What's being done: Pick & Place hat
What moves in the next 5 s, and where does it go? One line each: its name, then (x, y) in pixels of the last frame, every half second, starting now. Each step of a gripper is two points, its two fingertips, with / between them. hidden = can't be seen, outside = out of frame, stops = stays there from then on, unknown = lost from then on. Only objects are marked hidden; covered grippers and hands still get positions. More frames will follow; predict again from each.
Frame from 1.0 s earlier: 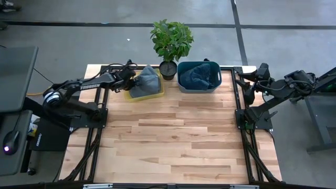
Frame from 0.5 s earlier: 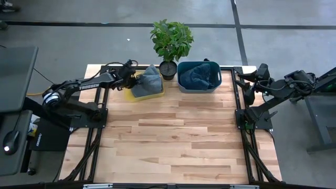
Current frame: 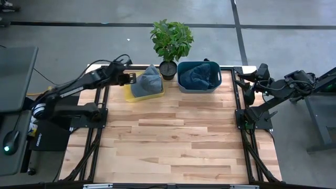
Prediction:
robot's left gripper: (132, 79)/(132, 79) (138, 87)/(138, 87) (136, 94)/(136, 94) (131, 95)/(131, 95) (133, 98)/(133, 98) stops
robot's right gripper: (234, 81)/(237, 76) (237, 83)/(239, 78) (236, 90)/(236, 86) (233, 92)/(233, 88) (226, 99)/(226, 95) (218, 106)/(218, 102) (213, 110)/(213, 106) (211, 111)/(211, 107) (211, 108)/(212, 103) stops

